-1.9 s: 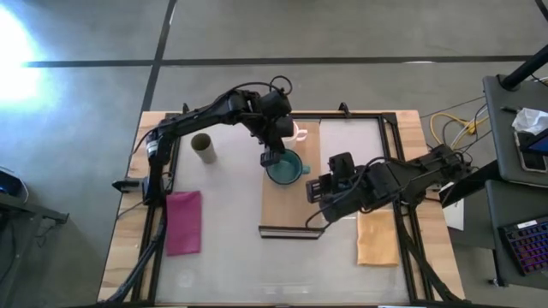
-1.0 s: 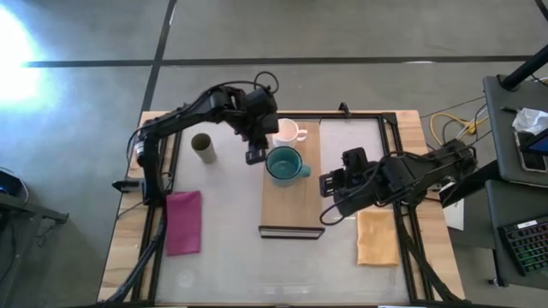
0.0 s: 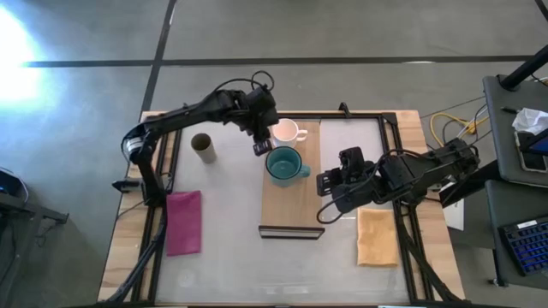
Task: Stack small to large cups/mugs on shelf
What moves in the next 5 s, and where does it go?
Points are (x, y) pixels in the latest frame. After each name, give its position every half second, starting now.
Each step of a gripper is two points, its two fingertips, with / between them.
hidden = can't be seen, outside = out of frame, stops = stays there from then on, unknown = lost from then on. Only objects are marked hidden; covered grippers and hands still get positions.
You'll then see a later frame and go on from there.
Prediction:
robot's left gripper: (269, 133)/(270, 135) (273, 133)/(274, 135) (260, 138)/(260, 139) (261, 153)/(261, 155) (270, 157)/(270, 159) (262, 158)/(262, 160) (263, 157)/(264, 159) (264, 158)/(265, 160) (268, 156)/(268, 158) (267, 156)/(268, 158) (250, 149)/(251, 152)
robot's right gripper: (326, 172)/(326, 172) (328, 172)/(328, 172) (329, 172)/(329, 172) (329, 172)/(329, 172) (329, 174)/(329, 174) (327, 178)/(327, 178) (312, 187)/(312, 187) (303, 183)/(303, 183) (302, 176)/(302, 176) (302, 177)/(302, 177) (300, 192)/(302, 191)

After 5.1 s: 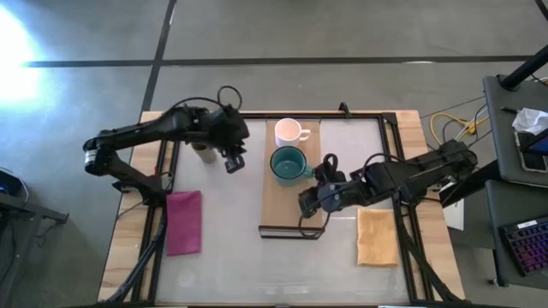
olive-grey cup: (204, 148) (204, 148) (204, 148) (204, 148) (204, 148) (205, 149) (208, 152) (212, 160) (229, 179) (257, 200) (272, 207)
robot's left gripper: (245, 144)/(247, 149) (217, 128)/(219, 135) (200, 128)/(203, 134) (199, 129)/(202, 135) (201, 131)/(204, 137) (202, 135)/(203, 139) (205, 138)/(205, 138) (208, 147)/(208, 147) (223, 170)/(223, 170) (251, 184)/(251, 184) (279, 193)/(279, 193)
robot's right gripper: (300, 195)/(303, 193) (303, 223)/(307, 216) (315, 228)/(319, 222) (314, 228)/(319, 222) (315, 227)/(319, 222) (318, 224)/(322, 220) (319, 222)/(323, 218) (324, 215)/(328, 212) (326, 206)/(329, 204) (326, 208)/(329, 206) (316, 215)/(319, 213)

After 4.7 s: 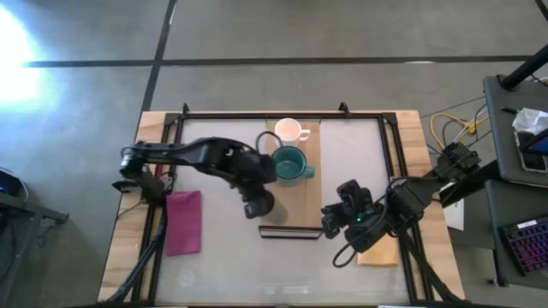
olive-grey cup: (269, 208) (274, 207) (279, 205) (283, 205) stops
robot's left gripper: (264, 191)/(264, 191) (282, 193)/(282, 193) (283, 190)/(283, 190) (283, 190)/(283, 190) (285, 188)/(286, 193) (285, 190)/(286, 195) (290, 187)/(291, 192) (284, 180)/(284, 185) (259, 193)/(260, 198) (265, 190)/(266, 195) (257, 189)/(255, 195)
robot's right gripper: (323, 210)/(325, 208) (312, 215)/(315, 214) (305, 211)/(305, 211) (302, 213)/(302, 213) (303, 214)/(303, 214) (303, 214)/(303, 214) (303, 214)/(303, 214) (304, 213)/(304, 213) (307, 211)/(307, 211) (314, 205)/(314, 205) (327, 224)/(327, 224)

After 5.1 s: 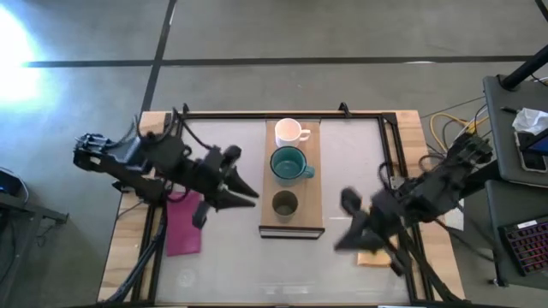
robot's left gripper: (257, 193)/(254, 200) (236, 180)/(233, 186) (203, 162)/(202, 166) (196, 167)/(195, 171) (200, 156)/(200, 159) (201, 156)/(202, 159) (203, 159)/(205, 162) (202, 162)/(204, 165) (206, 167)/(208, 170) stops
robot's right gripper: (334, 248)/(334, 248) (337, 221)/(337, 221) (363, 169)/(363, 169) (365, 177)/(365, 177) (370, 181)/(370, 181) (365, 181)/(365, 181) (358, 185)/(358, 185) stops

